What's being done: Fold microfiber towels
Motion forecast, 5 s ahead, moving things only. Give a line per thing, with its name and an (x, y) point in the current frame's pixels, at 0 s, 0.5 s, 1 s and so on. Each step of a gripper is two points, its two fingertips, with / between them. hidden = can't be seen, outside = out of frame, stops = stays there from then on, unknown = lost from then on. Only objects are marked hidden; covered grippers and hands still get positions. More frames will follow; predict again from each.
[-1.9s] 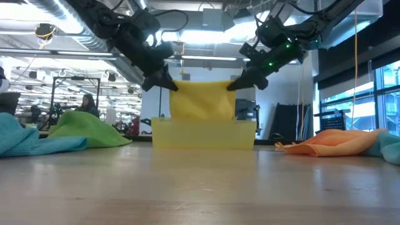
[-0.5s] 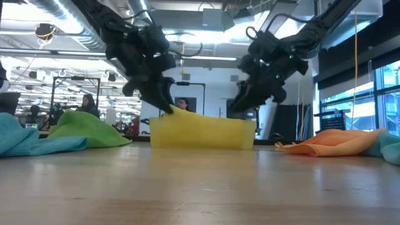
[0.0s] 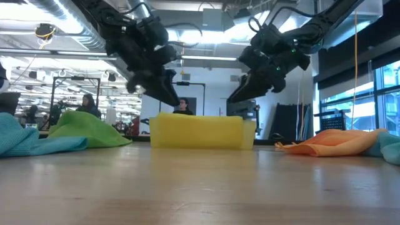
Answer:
translucent yellow plastic bin: (202, 134) (202, 134) (202, 134) (202, 134) (202, 134) (202, 134) (202, 132) (196, 120) (196, 121) (193, 133) (193, 133)
robot's left gripper: (179, 104)/(176, 106) (190, 104)/(187, 106) (193, 124)/(190, 126) (191, 106)/(190, 108) (176, 108)/(171, 106) (175, 116)/(169, 114) (174, 124)/(168, 122) (171, 126)/(166, 127) (171, 125)/(166, 125) (178, 114)/(174, 114) (177, 114)/(174, 111)
robot's right gripper: (231, 100)/(228, 100) (226, 109)/(224, 109) (225, 115)/(224, 115) (224, 109)/(223, 109) (235, 103)/(230, 108) (236, 120)/(232, 125) (235, 120)/(230, 124) (231, 121)/(228, 123) (228, 120)/(225, 121) stops

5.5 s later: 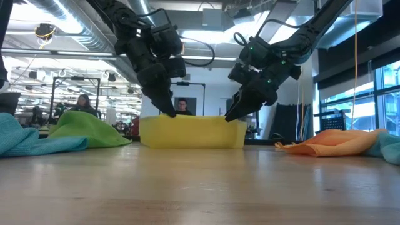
yellow microfiber towel: (193, 132) (193, 132) (192, 133) (191, 133) (191, 133) (192, 133) (191, 133) (189, 132) (191, 125) (195, 116) (194, 113)
robot's left gripper: (174, 121)/(173, 118) (171, 122)/(171, 119) (170, 124)/(169, 122) (169, 124)/(169, 122) (168, 124)/(167, 123) (170, 123)/(168, 123) (168, 123)/(168, 123) (159, 126)/(159, 126) (172, 105)/(172, 105) (176, 91)/(176, 91) (169, 85)/(169, 85)
robot's right gripper: (227, 119)/(224, 119) (227, 119)/(224, 119) (221, 114)/(220, 115) (216, 119)/(214, 120) (217, 117)/(215, 120) (221, 122)/(218, 124) (220, 124)/(220, 125) (212, 123)/(212, 123) (213, 97)/(213, 97) (215, 85)/(215, 85) (214, 81)/(214, 81)

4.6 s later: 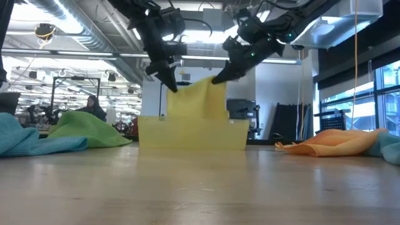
yellow microfiber towel: (196, 114) (194, 112) (192, 115) (189, 112) (189, 108) (191, 112) (191, 118) (190, 124) (189, 129) (189, 132) (189, 134)
robot's left gripper: (174, 92)/(174, 92) (170, 83)/(170, 83) (169, 85)/(169, 85) (171, 81)/(171, 81) (169, 67)/(169, 67) (166, 82)/(166, 82) (162, 96)/(162, 96) (160, 111)/(160, 111) (161, 112)/(159, 112) (181, 95)/(178, 95) (184, 89)/(182, 87)
robot's right gripper: (213, 81)/(213, 81) (214, 81)/(214, 81) (214, 87)/(214, 87) (210, 88)/(210, 88) (210, 72)/(210, 72) (214, 87)/(213, 87) (213, 104)/(213, 104) (213, 120)/(213, 120) (221, 120)/(218, 122) (225, 99)/(220, 104) (223, 102)/(220, 104)

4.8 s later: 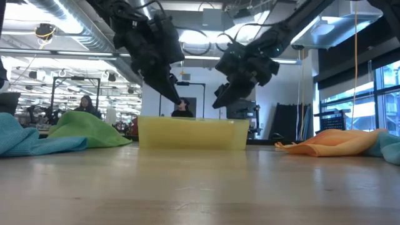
robot's left gripper: (179, 103)/(177, 102) (184, 85)/(184, 84) (172, 114)/(172, 114) (184, 131)/(184, 131) (193, 125)/(193, 125) (200, 71)/(200, 71) (187, 61)/(187, 61) (165, 107)/(165, 107) (144, 114)/(144, 114) (116, 131)/(116, 134) (88, 141)/(88, 143)
robot's right gripper: (219, 101)/(215, 105) (229, 86)/(227, 87) (233, 85)/(233, 85) (232, 84)/(232, 84) (233, 88)/(233, 88) (237, 81)/(237, 81) (238, 87)/(237, 88) (235, 84)/(234, 85) (232, 83)/(232, 85) stops

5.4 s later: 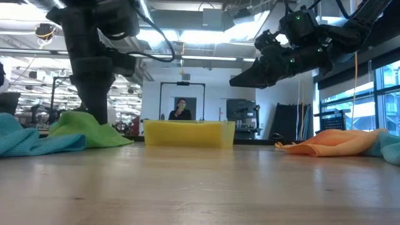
green microfiber towel: (85, 133) (85, 133) (85, 133) (95, 126) (105, 120) (114, 113) (95, 109) (81, 104) (94, 103) (86, 106) (83, 107)
robot's left gripper: (102, 125)/(103, 124) (89, 139)/(91, 140) (91, 143)/(93, 143) (96, 140)/(96, 141) (146, 79)/(146, 79) (108, 53)/(108, 53) (46, 29)/(46, 29) (35, 22)/(35, 22) (35, 22)/(35, 22) (34, 22)/(34, 22) (31, 34)/(31, 34)
robot's right gripper: (230, 82)/(230, 83) (230, 79)/(230, 80) (229, 78)/(229, 79) (229, 78)/(229, 79) (229, 75)/(229, 77) (217, 67)/(215, 68) (184, 134)/(182, 128) (195, 156)/(188, 143) (211, 137)/(203, 124) (225, 155)/(212, 143) (223, 153)/(209, 142)

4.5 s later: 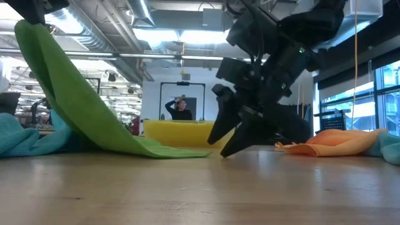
green microfiber towel: (86, 106) (83, 107) (81, 109) (80, 109) (83, 109) (84, 109) (82, 110) (80, 111) stops
robot's left gripper: (34, 22)/(34, 22) (31, 34)/(31, 34) stops
robot's right gripper: (225, 155)/(212, 143) (223, 153)/(209, 142) (217, 157)/(202, 143) (209, 158)/(201, 148) (209, 157)/(205, 151) (225, 152)/(217, 143) (213, 157)/(201, 142) (206, 152)/(194, 139) (211, 156)/(199, 142) (205, 150)/(194, 136) (203, 148)/(196, 139)

